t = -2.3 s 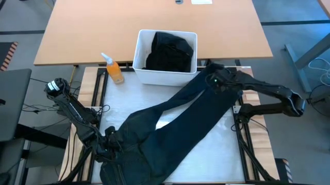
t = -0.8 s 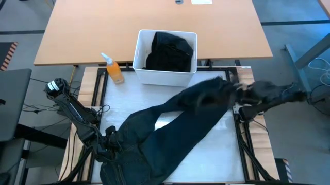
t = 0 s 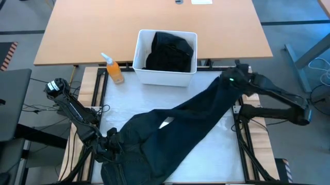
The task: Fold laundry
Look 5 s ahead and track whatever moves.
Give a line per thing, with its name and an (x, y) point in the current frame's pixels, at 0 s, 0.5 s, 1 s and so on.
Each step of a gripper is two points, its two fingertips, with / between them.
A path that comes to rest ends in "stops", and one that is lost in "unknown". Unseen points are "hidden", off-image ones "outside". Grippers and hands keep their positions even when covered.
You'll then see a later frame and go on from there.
left gripper: (120, 157)/(118, 159) (120, 157)/(118, 159) (120, 157)/(118, 159) (120, 157)/(118, 159) (120, 157)/(118, 159) (120, 157)/(118, 159) (120, 157)/(118, 159) (120, 157)/(118, 159) (119, 155)/(115, 162) (119, 144)/(112, 154) (133, 129)/(127, 137)
right gripper: (224, 83)/(225, 85) (227, 81)/(230, 83) (229, 81)/(232, 84) (222, 95)/(226, 100) (211, 107)/(214, 115) (202, 110)/(203, 118) (200, 101)/(202, 106) (198, 92)/(200, 95) (196, 88)/(202, 92) (200, 93)/(205, 100) (183, 135)/(185, 145)

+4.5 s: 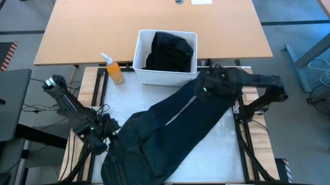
dark blue jeans: (166, 132) (166, 132) (165, 130) (163, 128) (162, 126) (163, 126) (171, 125) (174, 126) (176, 126) (179, 125) (186, 124)
left gripper: (119, 144)/(112, 154) (133, 129)/(127, 137) (136, 128)/(131, 134) (139, 126)/(136, 130) (140, 124)/(139, 126) (143, 124)/(142, 126) (139, 125)/(137, 128) (131, 138)/(128, 146) (128, 147)/(124, 157) (136, 152)/(132, 158) (152, 161)/(149, 165)
right gripper: (200, 93)/(205, 100) (183, 135)/(185, 145) (182, 135)/(183, 143) (180, 135)/(182, 140) (181, 136)/(182, 139) (174, 135)/(175, 138) (184, 136)/(185, 138) (183, 139)/(185, 144) (180, 142)/(183, 148) (180, 143)/(182, 148) (185, 139)/(187, 144)

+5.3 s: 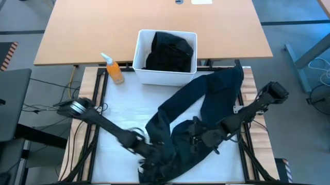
dark blue jeans: (190, 124) (192, 124) (192, 124) (193, 124) (193, 123) (193, 123) (193, 123) (193, 124) (190, 124) (183, 126) (179, 127)
left gripper: (162, 167)/(160, 169) (165, 169)/(163, 171) (167, 170)/(165, 172) (166, 167)/(163, 171) (158, 156)/(152, 167) (158, 141)/(155, 151) (163, 134)/(162, 141) (164, 138)/(162, 141) (156, 133)/(154, 135) (136, 121)/(134, 123) (125, 116)/(121, 119)
right gripper: (189, 137)/(190, 142) (181, 144)/(183, 149) (177, 149)/(179, 155) (177, 153)/(179, 157) (179, 155)/(180, 158) (179, 155)/(180, 157) (178, 155)/(180, 157) (178, 153)/(180, 157) (176, 146)/(178, 152) (170, 136)/(172, 144) (169, 138)/(170, 145)

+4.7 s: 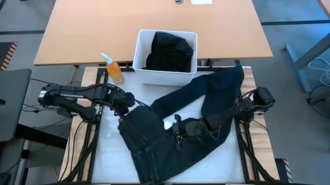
dark blue jeans: (180, 126) (178, 127) (177, 127) (177, 127) (176, 127) (170, 124) (170, 125) (170, 125) (171, 125) (172, 126) (173, 127)
left gripper: (124, 117)/(122, 118) (125, 116)/(120, 119) (128, 121)/(122, 123) (130, 128)/(128, 130) (129, 128)/(127, 129) (121, 114)/(119, 116) (126, 113)/(122, 116) (130, 111)/(124, 115) (132, 110)/(125, 113) (137, 114)/(132, 116) (136, 114)/(130, 116)
right gripper: (169, 132)/(170, 141) (169, 142)/(171, 148) (170, 144)/(172, 147) (170, 144)/(172, 147) (171, 144)/(172, 148) (175, 152)/(177, 155) (175, 153)/(177, 157) (174, 154)/(177, 159) (180, 159)/(182, 162) (181, 157)/(184, 162) (176, 156)/(179, 161)

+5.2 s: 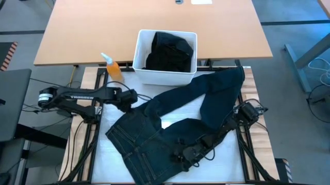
dark blue jeans: (173, 127) (173, 127) (174, 126) (173, 125) (172, 124) (173, 124) (178, 124) (178, 122) (173, 121) (169, 120) (167, 119)
left gripper: (134, 113)/(127, 116) (135, 119)/(129, 122) (137, 118)/(135, 119) (135, 113)/(132, 115) (132, 108)/(130, 110) (132, 121)/(130, 123) (139, 145)/(137, 147) (144, 154)/(142, 156) (135, 154)/(133, 156) (130, 154)/(128, 156) (126, 155)/(124, 157)
right gripper: (173, 156)/(175, 160) (173, 156)/(175, 160) (173, 156)/(175, 160) (164, 145)/(167, 151) (156, 134)/(158, 142) (154, 123)/(156, 130) (165, 128)/(166, 133) (178, 138)/(180, 142) (177, 132)/(178, 136) (182, 125)/(183, 129) (191, 119)/(193, 122)

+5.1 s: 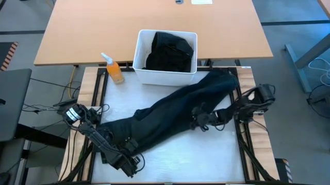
left gripper: (125, 155)/(123, 157) (123, 157)/(121, 159) (120, 158)/(118, 160) (120, 158)/(118, 160) (120, 158)/(118, 160) (120, 158)/(118, 160) (117, 159)/(115, 161) (116, 160)/(114, 162) (117, 160)/(113, 163) (119, 161)/(112, 167) (124, 156)/(116, 162)
right gripper: (193, 117)/(194, 120) (194, 113)/(195, 116) (192, 113)/(193, 116) (193, 112)/(194, 114) (194, 110)/(195, 113) (195, 108)/(196, 111) (198, 103)/(199, 108) (205, 106)/(207, 112) (209, 117)/(211, 124) (208, 119)/(210, 126) (199, 119)/(201, 127)

